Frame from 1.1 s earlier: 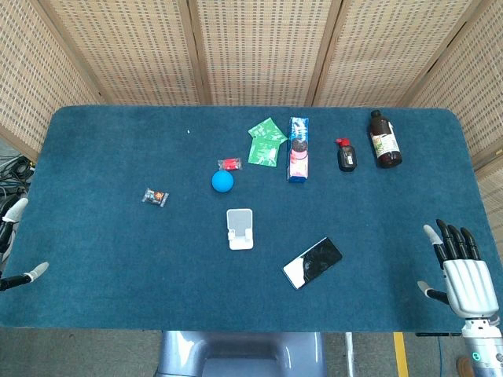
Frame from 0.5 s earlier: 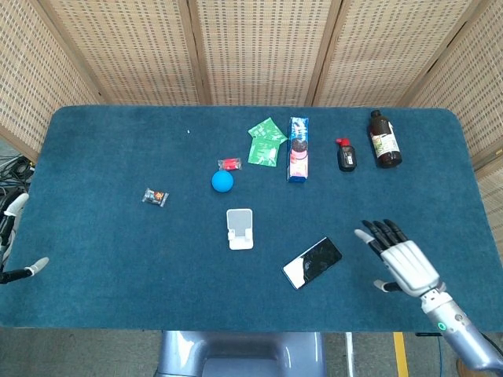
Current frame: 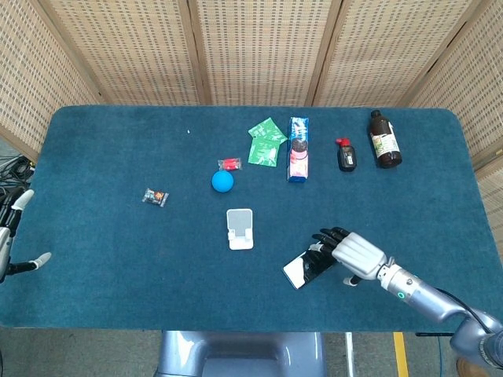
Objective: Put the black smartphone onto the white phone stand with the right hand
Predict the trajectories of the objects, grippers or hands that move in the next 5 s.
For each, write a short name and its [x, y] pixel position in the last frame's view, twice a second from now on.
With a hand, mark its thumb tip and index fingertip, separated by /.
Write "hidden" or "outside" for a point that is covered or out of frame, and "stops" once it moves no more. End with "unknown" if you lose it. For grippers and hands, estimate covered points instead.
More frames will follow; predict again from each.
black smartphone: [312, 263] [313, 264] [315, 266] [314, 268] [308, 254] [288, 225] [263, 206] [251, 210] [248, 219] [242, 218] [241, 213]
right robot hand: [345, 281]/[310, 247] [331, 279]/[298, 253] [332, 280]/[299, 256] [330, 281]/[299, 257] [320, 266]/[292, 246] [301, 235]/[271, 220] [279, 211]/[247, 202] [269, 210]/[233, 206] [266, 215]/[229, 213] [257, 214]/[219, 220] [250, 211]/[207, 217]

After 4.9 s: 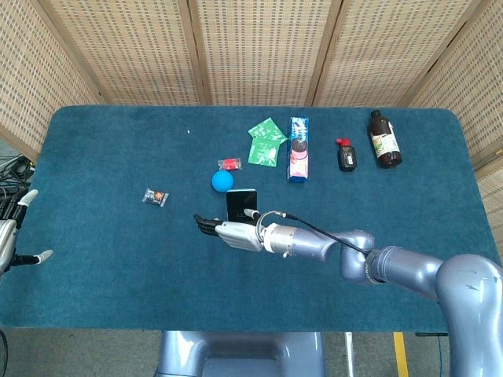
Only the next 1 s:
right robot hand: [246, 211]/[201, 221] [265, 208]/[232, 201] [356, 221]/[337, 174]

